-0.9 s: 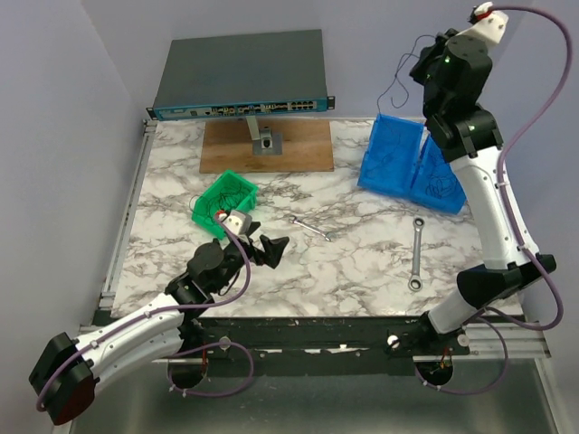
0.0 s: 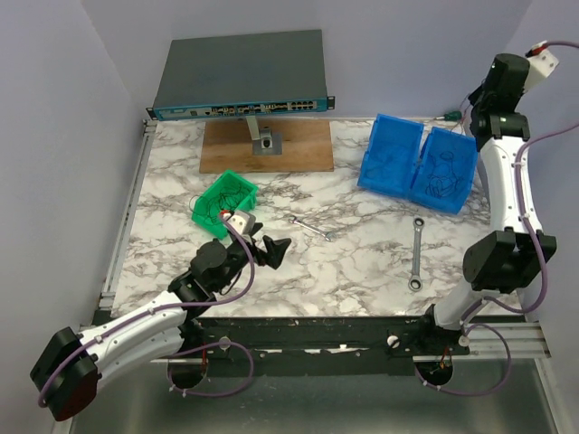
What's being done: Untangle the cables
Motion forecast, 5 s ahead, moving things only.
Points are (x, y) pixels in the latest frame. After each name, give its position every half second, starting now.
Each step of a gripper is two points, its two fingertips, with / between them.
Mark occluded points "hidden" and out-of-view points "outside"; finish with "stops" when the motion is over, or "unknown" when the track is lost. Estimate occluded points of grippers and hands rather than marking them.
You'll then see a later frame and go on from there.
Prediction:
thin dark cable: (449, 152) (444, 164) stops
robot's left gripper: (264, 224)/(290, 239) (265, 226)/(291, 240) (265, 226)/(292, 241) (265, 226)/(291, 241) (263, 225)/(290, 240) (256, 221)/(284, 236) (210, 207)/(243, 207) (183, 205)/(216, 201) (177, 194)/(209, 191) stops
robot's right gripper: (487, 93)/(487, 93) (465, 145)/(465, 145) (454, 156)/(454, 156) (445, 166)/(449, 170) (443, 143)/(464, 161) (401, 176)/(424, 187) (401, 201)/(427, 206) (399, 201)/(426, 204) (393, 199)/(420, 202) stops

